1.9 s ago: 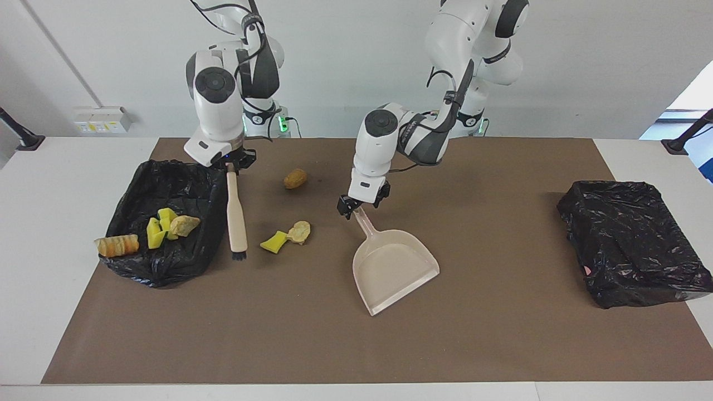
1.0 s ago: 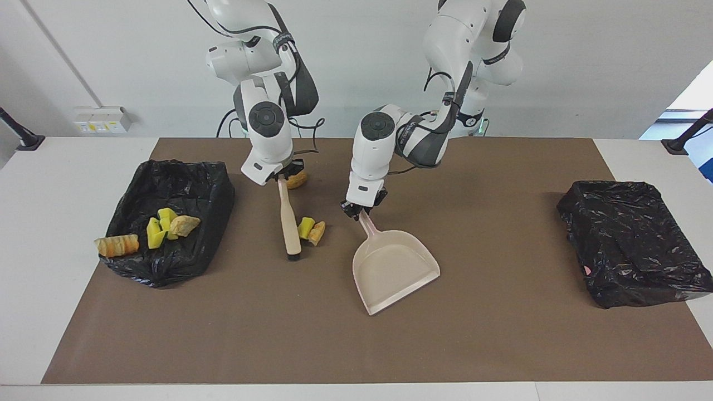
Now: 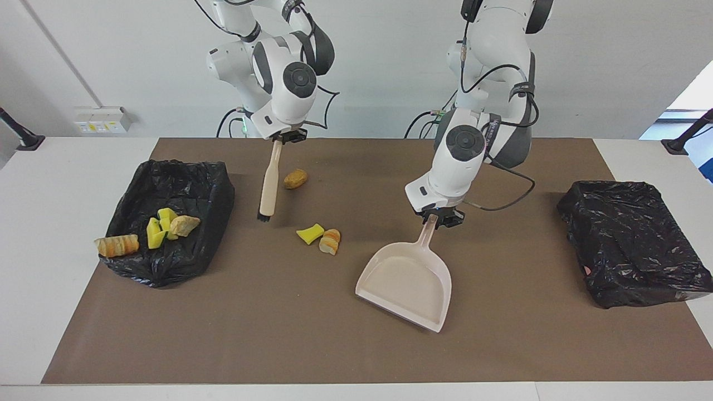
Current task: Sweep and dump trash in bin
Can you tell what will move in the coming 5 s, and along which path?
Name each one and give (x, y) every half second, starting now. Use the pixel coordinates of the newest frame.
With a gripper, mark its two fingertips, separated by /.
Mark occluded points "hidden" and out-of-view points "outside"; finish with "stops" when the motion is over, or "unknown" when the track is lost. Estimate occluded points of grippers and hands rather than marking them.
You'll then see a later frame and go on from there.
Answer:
beige hand brush: (270, 183) (275, 171) (290, 179) (313, 186) (319, 198) (300, 209) (294, 222) (314, 220) (339, 203) (347, 186) (315, 182)
beige plastic dustpan: (407, 281) (401, 254) (403, 235) (394, 225) (391, 222) (385, 213) (385, 211) (386, 210) (387, 210) (385, 211) (381, 213)
brown oval bread roll: (295, 178) (295, 178) (301, 182) (319, 187) (334, 193) (343, 196) (344, 196) stops
yellow sponge piece: (310, 234) (310, 234) (310, 234) (310, 234) (311, 234) (316, 233) (318, 232) (322, 229) (344, 212) (361, 200) (362, 208)
golden croissant piece: (330, 242) (330, 242) (330, 242) (330, 242) (330, 244) (332, 251) (334, 250) (340, 247) (363, 229) (387, 215) (384, 216)
robot's left gripper: (426, 222)/(436, 227) (446, 216)/(452, 224) (458, 215)/(461, 224) (447, 211)/(449, 219) (446, 210)/(448, 218) (436, 203)/(437, 211) (437, 202)/(439, 210) (438, 194)/(440, 202) (437, 192)/(440, 200) (434, 194)/(437, 202) (432, 197)/(435, 205)
robot's right gripper: (275, 139)/(283, 141) (289, 130)/(297, 133) (303, 141)/(310, 144) (314, 148)/(321, 148) (330, 160)/(337, 159) (299, 164)/(308, 164) (264, 188)/(273, 186) (287, 186)/(295, 182) (317, 164)/(324, 161) (341, 150)/(349, 148) (303, 137)/(312, 137)

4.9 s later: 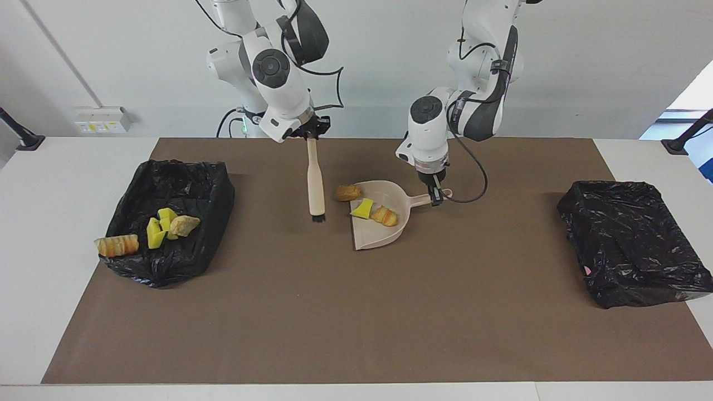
beige hand brush: (315, 182) (312, 185) (345, 183) (345, 182) (334, 180) (356, 172) (376, 163) (373, 166) (370, 167) stops
beige plastic dustpan: (381, 213) (382, 213) (382, 213) (386, 214) (403, 221) (441, 226) (506, 221) (577, 211) (640, 203) (674, 209) (690, 211)
brown oval bread roll: (348, 193) (348, 193) (366, 192) (376, 194) (391, 199) (425, 201) (485, 195) (553, 186) (611, 179) (632, 187) (602, 205)
yellow sponge piece: (362, 208) (362, 208) (363, 208) (371, 211) (387, 219) (423, 223) (486, 216) (557, 207) (617, 200) (635, 208) (620, 217)
golden croissant piece: (384, 216) (384, 216) (384, 216) (393, 219) (411, 226) (449, 231) (512, 225) (583, 214) (648, 207) (665, 216) (636, 240)
robot's left gripper: (432, 197)/(435, 205) (433, 197)/(435, 205) (433, 197)/(435, 205) (435, 199)/(437, 207) (457, 210)/(460, 218) (500, 210)/(504, 220) (568, 206)/(573, 216) (641, 190)/(648, 200) outside outside outside
robot's right gripper: (308, 138)/(317, 137) (312, 144)/(319, 144) (347, 141)/(355, 141) (345, 139)/(353, 138) (319, 140)/(328, 139) (355, 130)/(363, 130) (371, 124)/(379, 124) (366, 129)/(374, 129) (363, 130)/(370, 129) (364, 132)/(372, 131) (365, 136)/(373, 136)

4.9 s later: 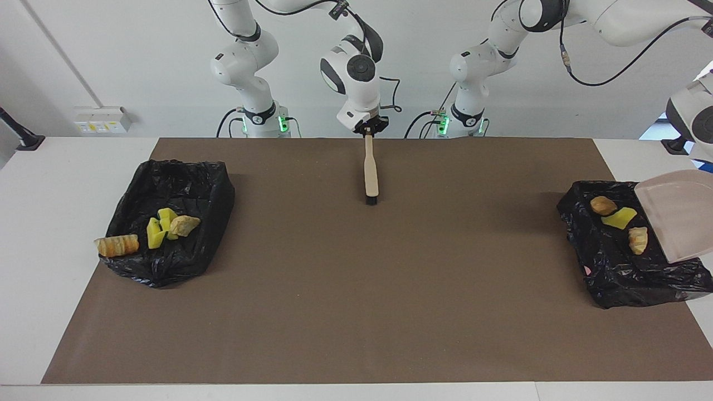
beige plastic dustpan: (686, 213) (708, 203) (673, 214) (634, 235) (579, 262) (529, 280) (475, 282) (418, 276) (387, 278) stops
robot's left gripper: outside outside outside (703, 189)/outside (609, 211)/(621, 219) (544, 220)/(556, 226) (474, 218)/(485, 221) (405, 213)/(416, 214) (375, 225)/(385, 225) (395, 228)/(427, 225) (475, 231)/(509, 232)
robot's right gripper: (365, 136)/(373, 136) (358, 135)/(379, 134) (357, 134)/(383, 133) (330, 159)/(358, 160) (268, 171)/(301, 172) (214, 158)/(250, 160) (182, 122)/(221, 123) (164, 115)/(204, 114) (148, 128)/(188, 127) stops

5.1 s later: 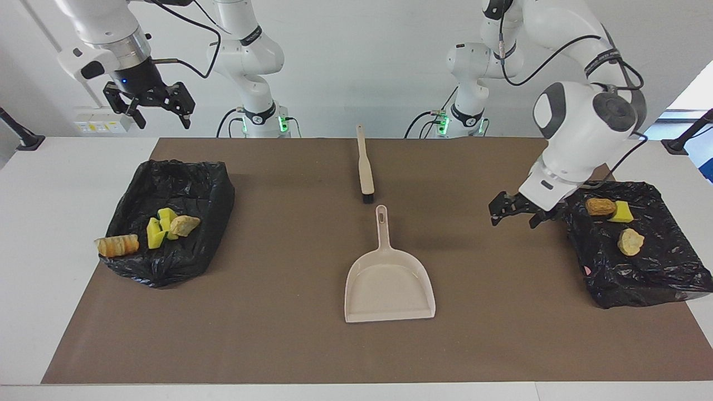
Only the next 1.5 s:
robot's left gripper: (494, 223)/(529, 225) (543, 173)/(580, 178) (565, 153)/(603, 156) (566, 153)/(606, 153)

